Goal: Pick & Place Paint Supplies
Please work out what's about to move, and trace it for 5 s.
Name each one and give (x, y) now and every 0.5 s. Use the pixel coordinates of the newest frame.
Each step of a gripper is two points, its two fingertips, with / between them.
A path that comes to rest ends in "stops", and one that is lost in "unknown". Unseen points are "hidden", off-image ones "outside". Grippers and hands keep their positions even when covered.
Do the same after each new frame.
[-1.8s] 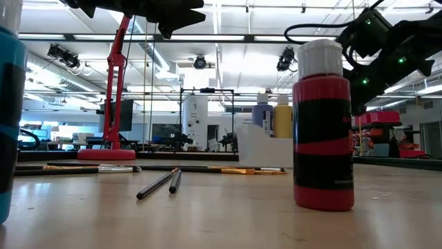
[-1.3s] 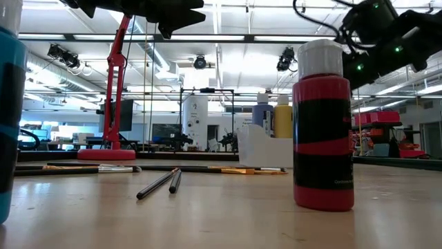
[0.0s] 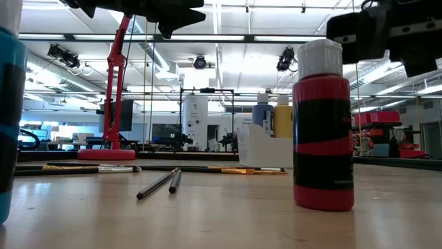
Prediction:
robot's right gripper: outside/(395, 14) outside outside outside outside (301, 74)/(303, 76) (307, 103)/(312, 104) (310, 119)/(316, 120) (305, 115)/(313, 115) (280, 62)/(282, 68) (312, 5)/(293, 24)

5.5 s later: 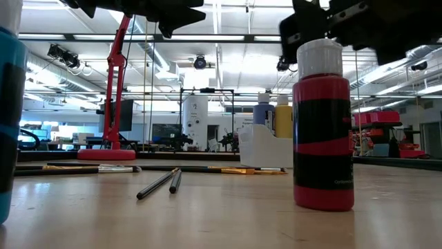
small red paint bottle: (323, 127) (323, 127) (323, 127) (325, 126) (318, 66) (289, 50) (297, 109) (304, 127) (304, 135) (299, 141) (300, 141)
robot's left gripper: (205, 15)/(203, 2) (204, 3)/outside outside outside outside outside outside stops
robot's right gripper: outside/(296, 3) (337, 11)/(272, 35) (360, 20)/(285, 41) (348, 31)/(297, 41) outside (277, 12)/(269, 17) (296, 89)/(300, 90) (298, 106)/(302, 107) (297, 111)/(302, 113) (295, 111)/(301, 113) (286, 60)/(286, 66)

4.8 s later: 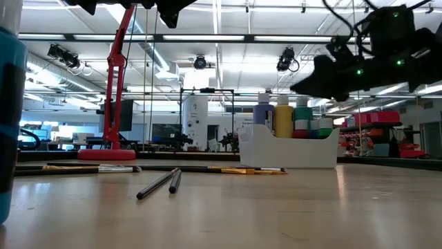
robot's left gripper: outside outside outside outside outside outside outside (208, 6)/outside (207, 13)/outside stops
robot's right gripper: (289, 88)/(294, 91) (357, 15)/(330, 27) outside outside outside outside outside outside outside outside outside

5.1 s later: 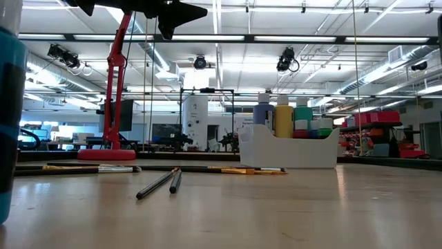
small teal paint bottle: hidden hidden hidden (309, 67) (306, 107) (308, 130) (309, 140) stops
robot's left gripper: (207, 12)/outside (208, 8)/outside (208, 8)/outside (208, 7)/outside (209, 10)/outside (209, 10)/outside (209, 10)/outside (208, 10)/outside outside outside (96, 5)/outside
robot's right gripper: outside outside outside (302, 28)/(302, 35) (294, 87)/(299, 89) (294, 111)/(299, 112) (292, 117)/(299, 118) (270, 51)/(272, 59) (271, 41)/(269, 55) (272, 37)/(269, 51) (273, 32)/(269, 46)

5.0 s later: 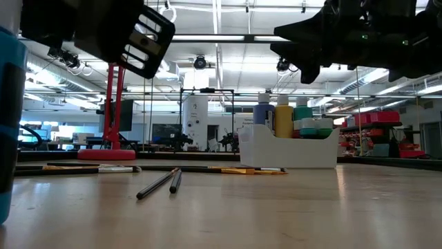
small blue paint bottle: (6, 111) (8, 111) (131, 76) (264, 59) (251, 92) (245, 115) (242, 131) (242, 138) stops
robot's left gripper: (96, 5)/outside (79, 51)/outside (148, 39)/(102, 20) (268, 31)/(265, 29) (258, 69)/(261, 68) (250, 92)/(253, 90) (243, 113)/(247, 114) (240, 122)/(245, 122) (239, 121)/(246, 121) (245, 107)/(252, 107) (245, 105)/(245, 105)
robot's right gripper: (273, 32)/(269, 46) (273, 31)/(269, 45) (273, 31)/(269, 47) (272, 33)/(269, 48) (281, 41)/(279, 53) (281, 50)/(280, 60) (281, 50)/(280, 60) (281, 49)/(280, 59) (281, 49)/(280, 59) (281, 52)/(280, 62) (283, 56)/(281, 68)

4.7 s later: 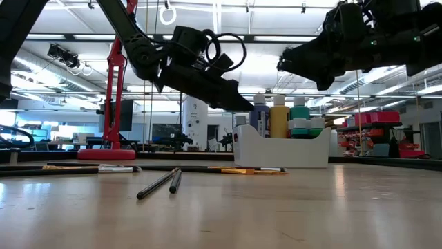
robot's left gripper: (247, 106)/(251, 107) (243, 107)/(243, 107) (238, 114)/(238, 114) (238, 116)/(239, 116) (239, 116)/(240, 116) (238, 120)/(238, 120) (240, 103)/(241, 103) (211, 23)/(211, 16) outside outside outside
robot's right gripper: (282, 57)/(280, 68) (284, 55)/(281, 67) (284, 55)/(281, 67) (283, 56)/(281, 67) (281, 56)/(280, 66) (281, 52)/(280, 61) (281, 54)/(280, 64) (282, 55)/(280, 65) (282, 55)/(280, 65) (282, 50)/(280, 62) (286, 10)/(279, 28)

